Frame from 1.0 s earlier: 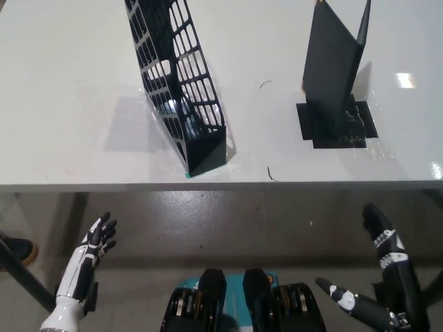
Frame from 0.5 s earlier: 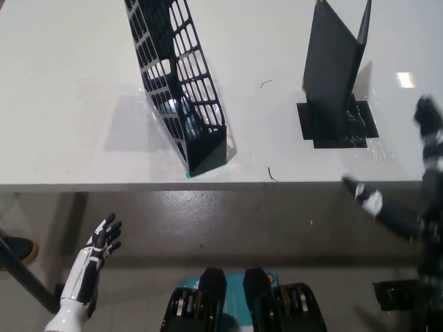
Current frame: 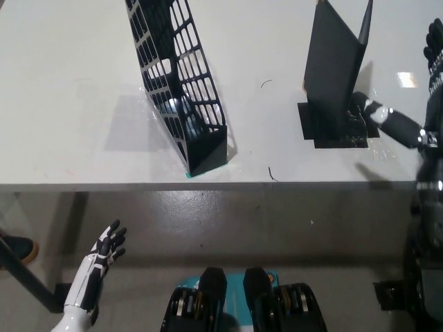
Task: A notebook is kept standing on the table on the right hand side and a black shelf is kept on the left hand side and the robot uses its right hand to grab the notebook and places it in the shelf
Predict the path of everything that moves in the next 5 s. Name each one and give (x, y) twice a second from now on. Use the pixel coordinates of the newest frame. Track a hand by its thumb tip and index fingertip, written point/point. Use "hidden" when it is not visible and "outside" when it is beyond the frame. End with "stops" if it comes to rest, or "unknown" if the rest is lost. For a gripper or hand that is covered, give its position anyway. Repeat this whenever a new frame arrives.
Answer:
black notebook: (335, 66) (335, 66) (335, 65) (337, 59) (348, 40) (348, 13) (301, 0) (239, 0) (203, 5) (194, 28) (186, 51)
left robot hand: (107, 239)/(118, 221) (108, 241)/(119, 224) (110, 243)/(121, 226) (110, 244)/(121, 226) (109, 244)/(120, 226) (110, 244)/(121, 227) (110, 246)/(121, 229) (112, 247)/(122, 230) (113, 248)/(123, 231) stops
right robot hand: (355, 95)/(437, 20) (343, 68)/(410, 6) (322, 64)/(373, 25) (329, 55)/(362, 45) (344, 29)/(374, 27) (346, 1)/(378, 0) (295, 0)/(327, 0) (232, 0)/(262, 0) (192, 1)/(221, 0) (183, 8)/(210, 3) (172, 27)/(200, 14)

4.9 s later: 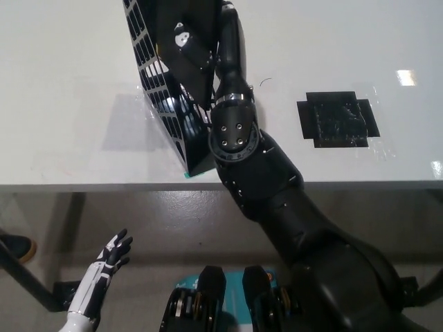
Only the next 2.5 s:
black notebook: (188, 42) (177, 78) stops
right robot hand: (179, 24)/(206, 14) (150, 31)/(183, 12) (171, 10)/(220, 0) (268, 2)/(334, 0) (323, 54)/(426, 0) (323, 178)/(404, 100)

